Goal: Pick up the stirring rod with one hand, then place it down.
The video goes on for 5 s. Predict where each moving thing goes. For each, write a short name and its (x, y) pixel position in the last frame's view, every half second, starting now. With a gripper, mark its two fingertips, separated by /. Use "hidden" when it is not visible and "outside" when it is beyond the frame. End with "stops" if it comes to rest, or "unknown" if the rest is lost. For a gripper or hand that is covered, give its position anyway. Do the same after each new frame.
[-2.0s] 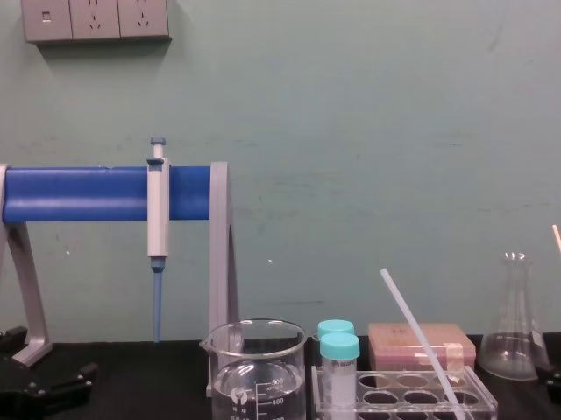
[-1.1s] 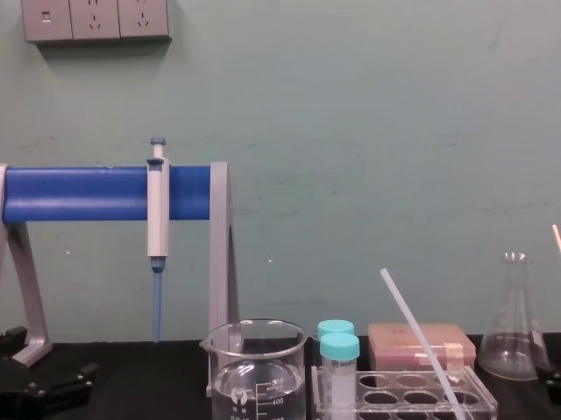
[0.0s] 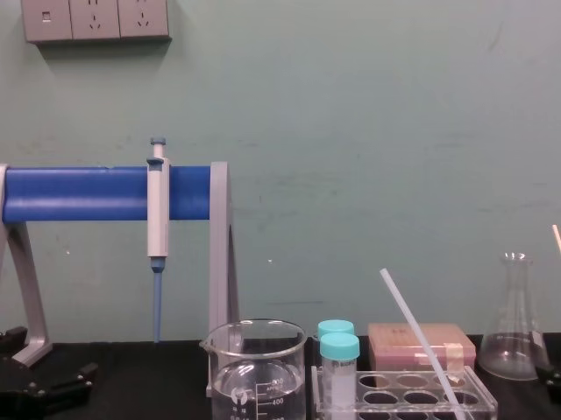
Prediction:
right black gripper: (539, 372)/(559, 350) (534, 333)/(559, 315) (487, 318)/(518, 299) (440, 304)/(475, 282) (394, 289)/(433, 266) (384, 300)/(422, 288) (378, 311)/(416, 307) (380, 315)/(419, 310) (383, 315)/(415, 311) (391, 314)/(411, 311) (398, 314)/(408, 312)

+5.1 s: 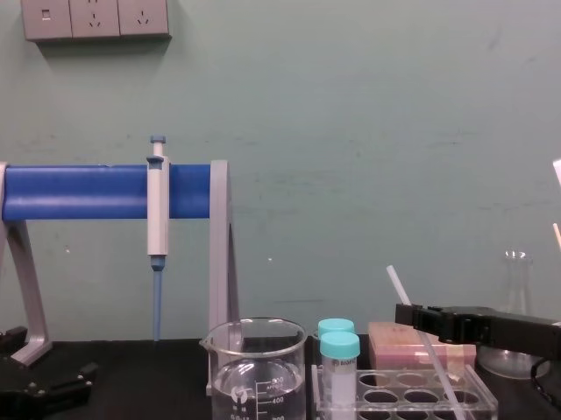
white translucent stirring rod: (434, 360) (438, 317) (452, 215) (490, 213) (503, 242) stops
right black gripper: (400, 314)/(408, 312) (406, 266)/(415, 264) (429, 164)/(438, 162) (470, 163)/(482, 158) (482, 191)/(495, 186) stops

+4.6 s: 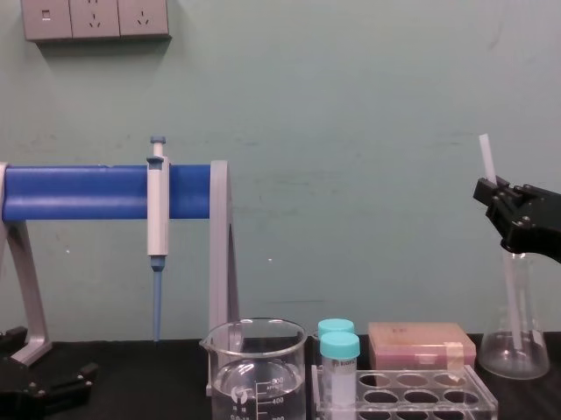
white translucent stirring rod: (501, 241) (501, 241) (501, 241) (501, 241) (488, 247) (455, 264) (434, 285) (431, 304) (430, 322) (432, 335) (432, 338)
right black gripper: (479, 191)/(493, 186) (479, 191)/(493, 186) (479, 191)/(493, 186) (479, 191)/(493, 186) (467, 195)/(479, 190) (433, 211)/(445, 206) (411, 232)/(422, 228) (408, 251)/(419, 247) (406, 269)/(417, 265) (405, 281)/(417, 278) (406, 285)/(417, 281)

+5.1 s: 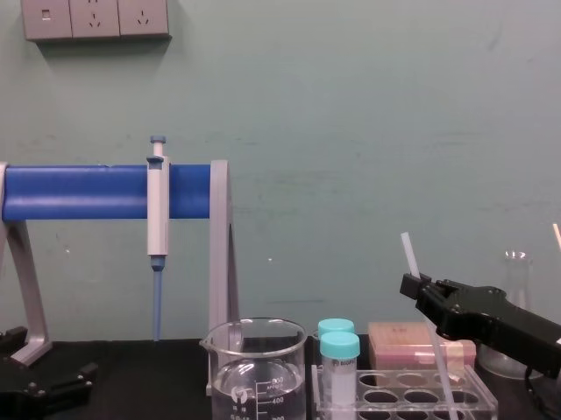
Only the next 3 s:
white translucent stirring rod: (432, 339) (431, 356) stops
right black gripper: (406, 285)/(417, 282) (393, 286)/(419, 277) (384, 289)/(426, 275) (398, 261)/(446, 247) (469, 289)/(505, 274) (537, 324)/(559, 308) (536, 320)/(559, 304)

